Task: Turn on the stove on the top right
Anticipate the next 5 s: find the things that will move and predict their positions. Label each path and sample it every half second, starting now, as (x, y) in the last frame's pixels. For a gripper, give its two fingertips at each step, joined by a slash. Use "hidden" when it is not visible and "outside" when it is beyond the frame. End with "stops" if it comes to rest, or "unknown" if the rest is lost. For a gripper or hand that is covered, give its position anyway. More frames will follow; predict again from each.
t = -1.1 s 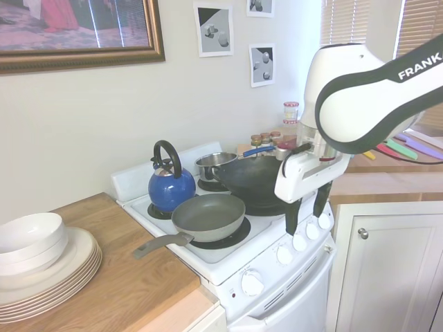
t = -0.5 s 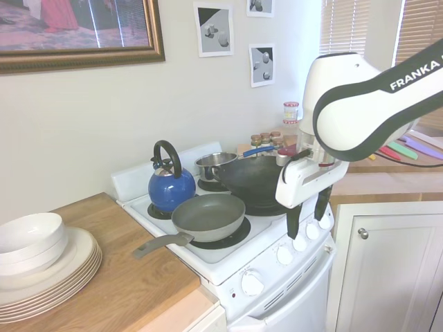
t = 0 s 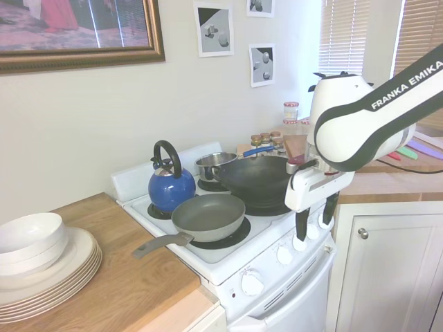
gripper: (324, 223)/(303, 236) (323, 222)/(305, 233) (320, 219)/(309, 225) (322, 217)/(320, 218) (323, 219)/(323, 219) (322, 221)/(322, 221) (320, 224)/(320, 224) (320, 228)/(320, 228) (320, 226)/(320, 226) (317, 227)/(317, 227) (315, 226)/(315, 226)

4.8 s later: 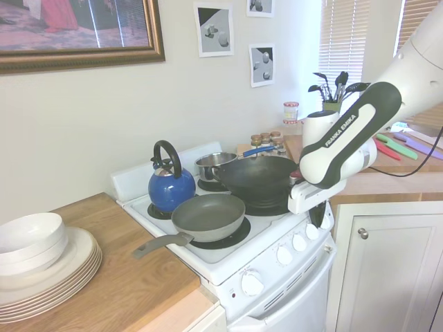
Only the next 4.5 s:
gripper: (315, 227)/(315, 227) (311, 228)/(311, 228) (309, 229)/(309, 229) (308, 232)/(308, 232) (310, 236)/(310, 236) (311, 236)/(311, 236) (312, 241)/(312, 241) (307, 234)/(307, 234) (316, 229)/(316, 229) (320, 230)/(314, 234)

